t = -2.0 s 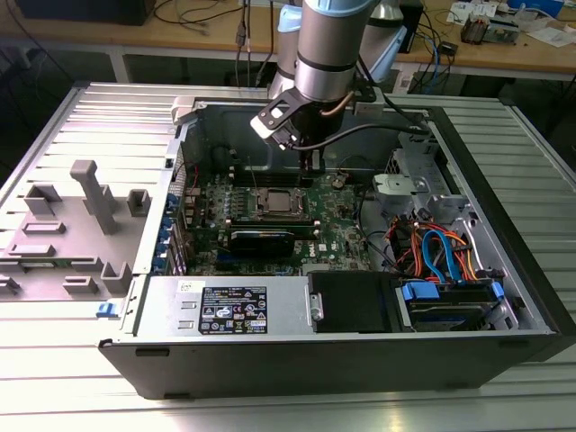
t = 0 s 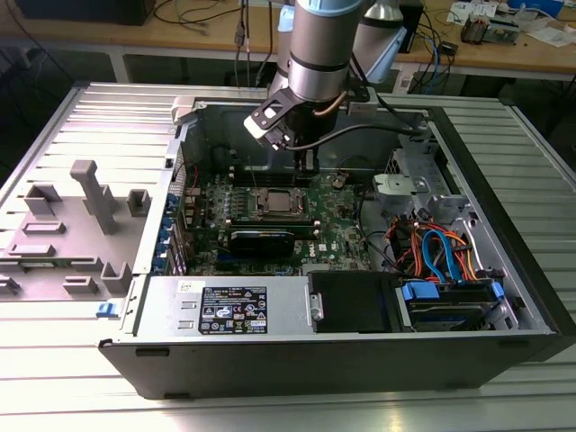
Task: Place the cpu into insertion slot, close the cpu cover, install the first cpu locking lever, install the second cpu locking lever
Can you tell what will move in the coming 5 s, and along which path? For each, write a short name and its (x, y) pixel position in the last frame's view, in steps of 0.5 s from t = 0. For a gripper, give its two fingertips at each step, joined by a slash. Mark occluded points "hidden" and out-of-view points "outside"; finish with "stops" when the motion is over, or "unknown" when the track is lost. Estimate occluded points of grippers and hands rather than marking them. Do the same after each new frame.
metal cpu locking lever: (298, 195) (296, 196) (295, 196) (293, 196) (291, 196) (289, 197) (287, 198) (285, 199) (281, 202) (278, 204) (277, 206)
gripper: (299, 185)/(299, 185) (297, 186)/(297, 185) (293, 187)/(293, 186) (288, 189)/(288, 188) (285, 189)/(285, 188) (280, 189)/(280, 189) (277, 189)/(277, 189) (276, 190)/(276, 190) (266, 195)/(266, 195) (262, 197)/(262, 197) (262, 200)/(262, 200)

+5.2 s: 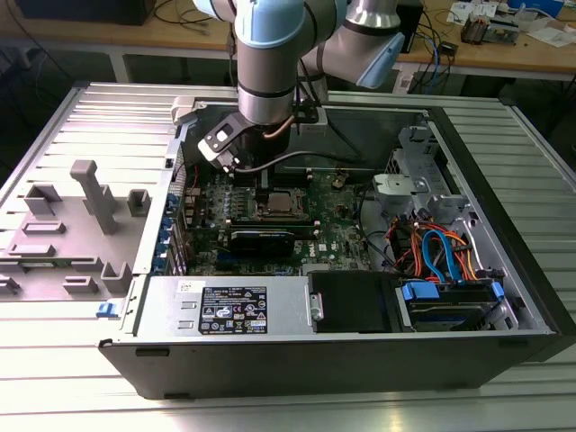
gripper: (262, 201)/(262, 200) (262, 201)/(262, 201) (262, 199)/(262, 199) (262, 199)/(262, 199) (263, 199)/(263, 199) (265, 199)/(265, 199) (265, 199)/(265, 199) (265, 199)/(265, 199) (267, 199)/(267, 199) (274, 199)/(274, 199) (276, 199)/(276, 199)

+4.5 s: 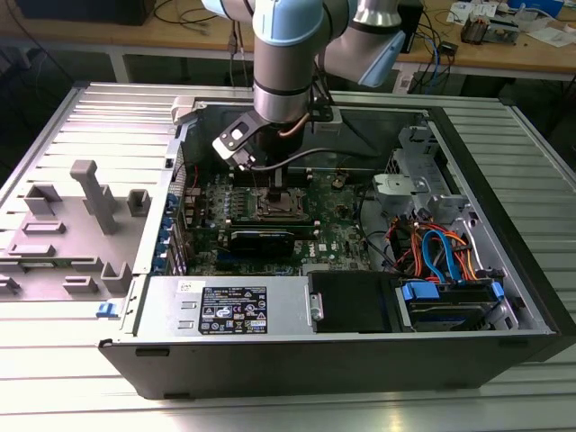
gripper: (274, 199)/(274, 199) (276, 199)/(276, 199) (277, 199)/(277, 199) (279, 199)/(279, 199) (279, 199)/(279, 199) (279, 199)/(279, 199) (279, 199)/(279, 199) (280, 190)/(280, 190) stops

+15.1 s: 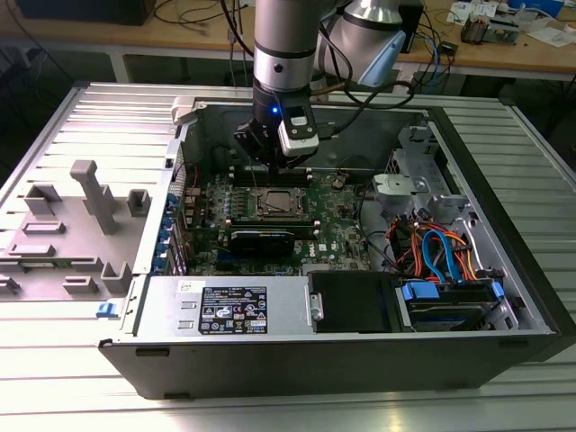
gripper: (274, 182)/(273, 182) (274, 182)/(273, 182) (274, 182)/(273, 182) (274, 182)/(273, 182) (274, 182)/(274, 182) (275, 181)/(274, 181) (271, 181)/(271, 181) (265, 181)/(264, 181) (261, 181)/(261, 181) (253, 181)/(253, 181) (250, 181)/(249, 181)

